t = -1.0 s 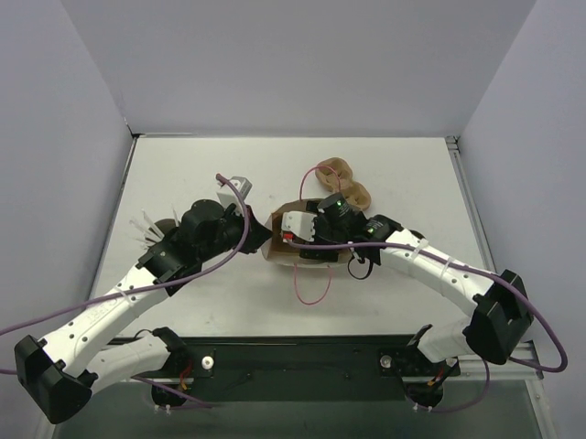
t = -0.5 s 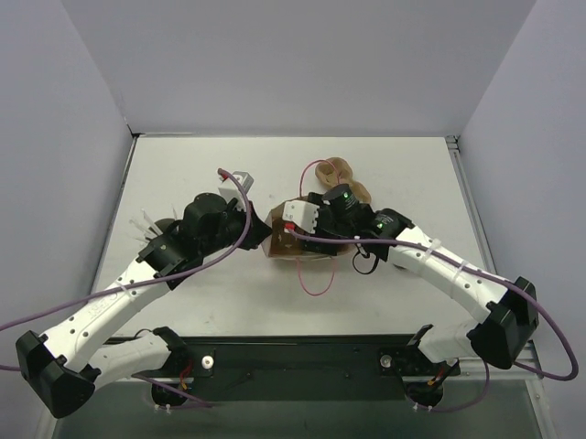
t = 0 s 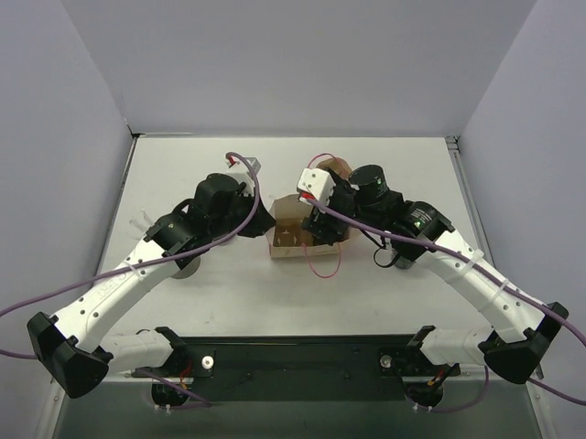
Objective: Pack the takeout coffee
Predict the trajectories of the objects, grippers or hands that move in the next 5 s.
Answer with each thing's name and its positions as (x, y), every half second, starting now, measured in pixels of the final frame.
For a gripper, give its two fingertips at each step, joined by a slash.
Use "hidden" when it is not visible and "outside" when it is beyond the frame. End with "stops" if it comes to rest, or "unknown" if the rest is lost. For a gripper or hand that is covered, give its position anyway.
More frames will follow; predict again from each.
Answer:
white wrapped straw: hidden hidden hidden hidden hidden (179, 232) (178, 228) (185, 203) (229, 170) (267, 192) (276, 225)
robot's left gripper: (274, 221)/(274, 221) (265, 220)/(265, 220) (251, 208)/(262, 208) (209, 198)/(231, 195) (167, 206)/(187, 202) (163, 208)/(177, 205) (167, 207)/(167, 207) (166, 176)/(166, 176) (218, 129)/(218, 129) (258, 166)/(258, 166) (244, 168)/(272, 174)
robot's right gripper: (307, 225)/(319, 194) (320, 181)/(345, 160) (349, 133)/(377, 132) (352, 153)/(379, 153) (359, 166)/(386, 165) (356, 174)/(383, 172) (357, 175)/(385, 173) (356, 171)/(390, 171) (364, 167)/(404, 171) (368, 177)/(407, 182) (372, 184)/(411, 193)

